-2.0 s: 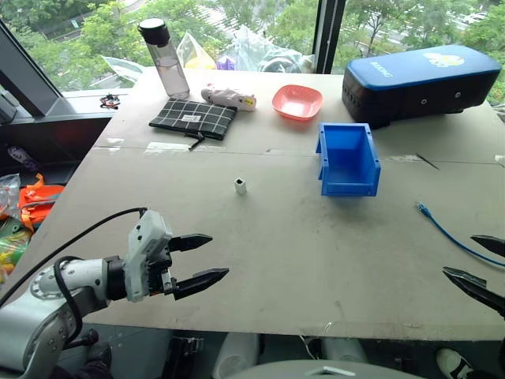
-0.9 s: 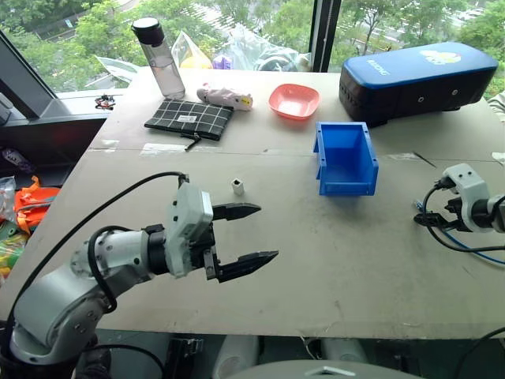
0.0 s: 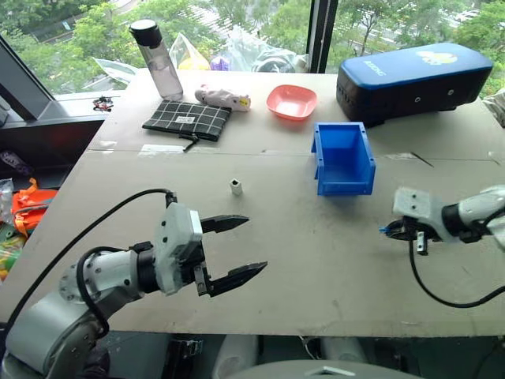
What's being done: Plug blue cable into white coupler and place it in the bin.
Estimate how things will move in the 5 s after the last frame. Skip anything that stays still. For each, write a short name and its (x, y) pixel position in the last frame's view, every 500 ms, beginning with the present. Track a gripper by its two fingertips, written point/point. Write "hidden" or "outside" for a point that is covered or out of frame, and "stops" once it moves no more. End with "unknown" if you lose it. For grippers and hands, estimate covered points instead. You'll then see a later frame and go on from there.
blue network cable: (438, 230) (383, 235) (380, 236) (380, 235) (383, 236) (378, 226) (377, 208) (375, 193) (378, 186) (386, 181) (394, 171)
left gripper: (249, 219)/(267, 263) (252, 227)/(270, 272) (291, 212)/(307, 249) (320, 229)/(329, 265) (328, 232)/(334, 253) (330, 233)/(334, 242) (333, 224)/(336, 229) (331, 216)/(334, 220) (324, 213)/(328, 218) (277, 209)/(291, 219) (211, 191)/(239, 202)
right gripper: (387, 227)/(385, 233) (338, 241)/(337, 249) (357, 247)/(351, 274) (387, 250)/(377, 281) (390, 248)/(376, 292) (378, 253)/(357, 290) (360, 238)/(344, 259) (353, 212)/(346, 220) (352, 201)/(349, 204) (360, 194)/(357, 198) (369, 181)/(366, 184)

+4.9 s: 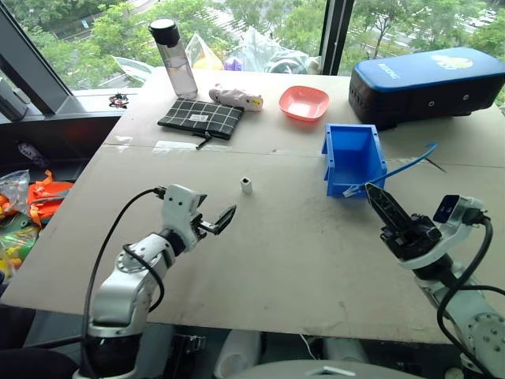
blue network cable: (393, 172) (396, 168) (397, 171) (362, 166) (329, 170) (324, 172) (326, 171) (321, 173) (316, 173) (315, 174) (304, 173)
white coupler: (241, 186) (241, 187) (242, 188) (288, 218) (301, 230) (300, 231) (298, 231) stops
left gripper: (207, 195)/(236, 205) (228, 179)/(250, 190) (246, 182)/(255, 188) (298, 217)/(299, 227) (308, 229)/(311, 243) (306, 231)/(309, 244) (305, 230)/(308, 243) stops
right gripper: (368, 182)/(365, 186) (370, 178)/(367, 181) (370, 182)/(367, 185) (332, 203)/(327, 208) (308, 213)/(303, 219) (304, 218)/(300, 224) (309, 216)/(303, 223) (306, 220)/(301, 226) (303, 221)/(299, 227) stops

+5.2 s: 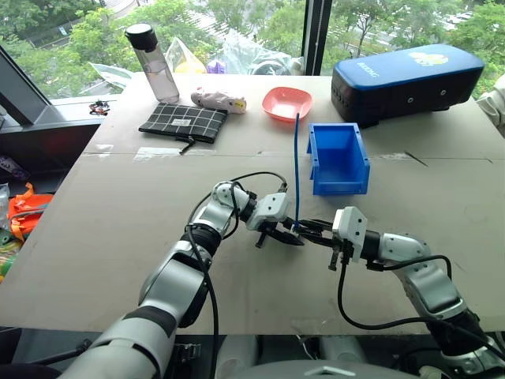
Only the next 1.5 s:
blue network cable: (297, 172) (295, 174) (324, 163) (361, 62)
white coupler: (294, 232) (294, 232) (297, 225) (339, 135)
left gripper: (301, 231)/(305, 244) (300, 231)/(303, 245) (297, 204)/(296, 235) (252, 177)/(274, 205)
right gripper: (297, 221)/(295, 229) (297, 220)/(294, 229) (306, 213)/(301, 220) (345, 115)/(340, 121)

